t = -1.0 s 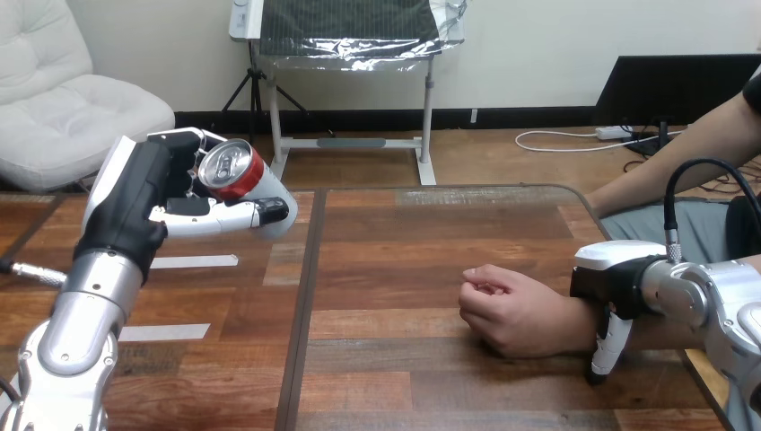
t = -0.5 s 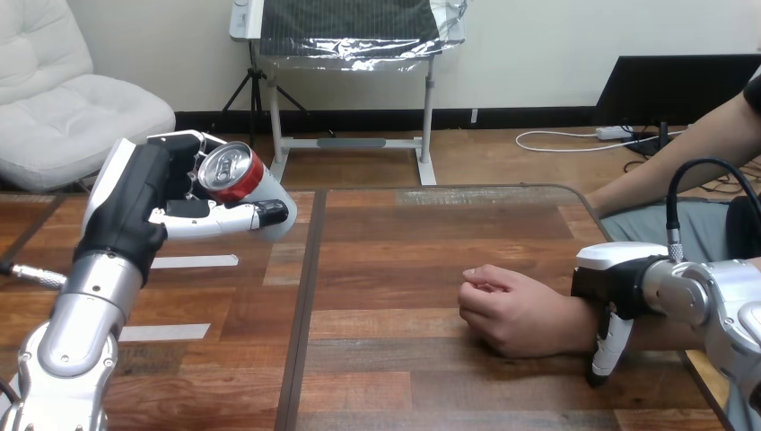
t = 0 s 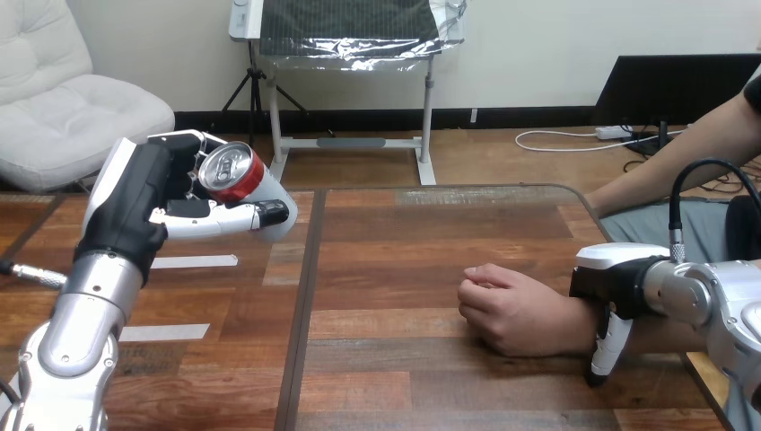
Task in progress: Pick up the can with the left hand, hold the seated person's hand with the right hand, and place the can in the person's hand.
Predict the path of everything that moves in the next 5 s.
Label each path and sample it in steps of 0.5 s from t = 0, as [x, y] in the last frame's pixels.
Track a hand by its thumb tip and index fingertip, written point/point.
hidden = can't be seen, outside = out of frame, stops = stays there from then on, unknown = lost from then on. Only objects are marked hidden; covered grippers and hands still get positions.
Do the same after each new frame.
red and silver can: [249, 191] [251, 191] [254, 193] [267, 201] [280, 210] [300, 213] [326, 214] [351, 214] [378, 223] [395, 223] [405, 211]
left robot hand: [285, 212]/[246, 157] [289, 212]/[250, 157] [293, 214]/[253, 160] [304, 223]/[266, 168] [315, 231]/[278, 177] [334, 235]/[298, 182] [357, 235]/[322, 182] [380, 235]/[347, 183] [406, 242]/[375, 192] [423, 242]/[393, 192] [436, 230]/[407, 179]
right robot hand: [593, 385]/[575, 310] [592, 383]/[575, 308] [593, 382]/[578, 306] [586, 361]/[575, 284] [578, 341]/[573, 261] [568, 328]/[565, 247] [555, 320]/[552, 239] [542, 312]/[540, 231] [525, 307]/[524, 226] [514, 305]/[515, 223] [510, 302]/[514, 221]
person's hand: [465, 271]/[471, 289] [464, 270]/[468, 288] [464, 265]/[458, 286] [462, 236]/[437, 268] [461, 206]/[417, 251] [454, 189]/[400, 248] [443, 180]/[385, 254] [433, 171]/[370, 260] [415, 169]/[359, 260] [408, 171]/[368, 251] [421, 157]/[382, 240]

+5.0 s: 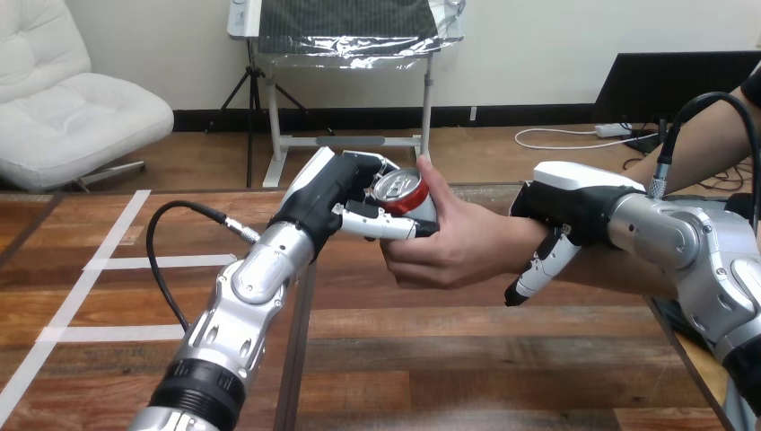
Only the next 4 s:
red and silver can: [405, 211] [408, 207] [413, 204] [418, 198] [420, 192] [422, 173] [420, 170] [421, 182] [423, 191]
left robot hand: [436, 230]/[407, 179] [440, 225]/[410, 175] [445, 221]/[415, 171] [450, 216]/[420, 165] [452, 210]/[423, 159] [459, 181]/[426, 141] [460, 151]/[429, 132] [457, 168]/[422, 144] [442, 189]/[407, 168]
right robot hand: [510, 302]/[514, 221] [510, 301]/[514, 220] [511, 300]/[515, 219] [512, 297]/[516, 216] [504, 293]/[512, 210] [478, 277]/[499, 193] [465, 263]/[493, 185] [464, 267]/[487, 194] [463, 270]/[478, 195]
person's hand: [421, 157]/[382, 240] [422, 152]/[384, 237] [428, 150]/[389, 233] [435, 144]/[392, 228] [439, 138]/[393, 223] [442, 121]/[389, 211] [442, 117]/[386, 205] [441, 130]/[389, 217] [444, 139]/[391, 227]

